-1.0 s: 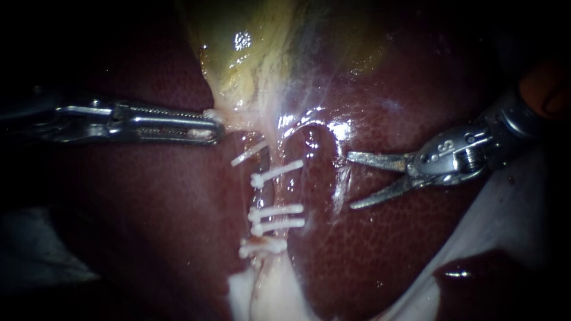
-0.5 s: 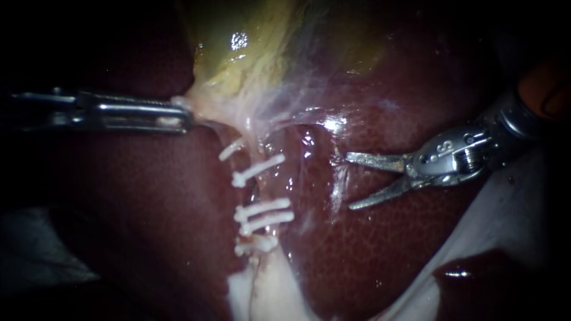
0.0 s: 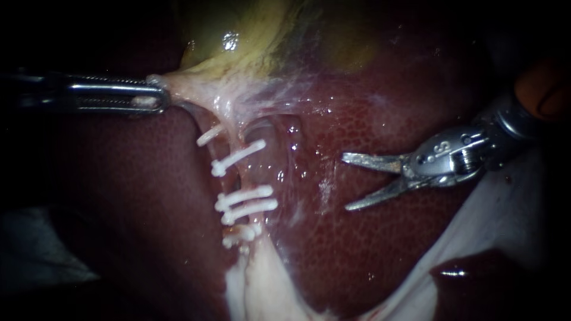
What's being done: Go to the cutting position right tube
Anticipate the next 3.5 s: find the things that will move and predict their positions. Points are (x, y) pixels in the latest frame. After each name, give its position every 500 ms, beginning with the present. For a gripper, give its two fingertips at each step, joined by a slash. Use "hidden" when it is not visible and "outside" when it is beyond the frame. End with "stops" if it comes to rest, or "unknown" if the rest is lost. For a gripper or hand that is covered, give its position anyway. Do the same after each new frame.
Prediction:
pale duct with white clips: (243, 178) (244, 179) (244, 180) (244, 180) (243, 183) (241, 184) (240, 185) (237, 192)
right gripper: (342, 158)/(345, 209) (299, 158)/(299, 205) (275, 161)/(272, 202) (251, 166)/(244, 202) (224, 177)/(232, 216) (195, 177)/(203, 212) (185, 176)/(193, 212) (175, 187)/(185, 225)

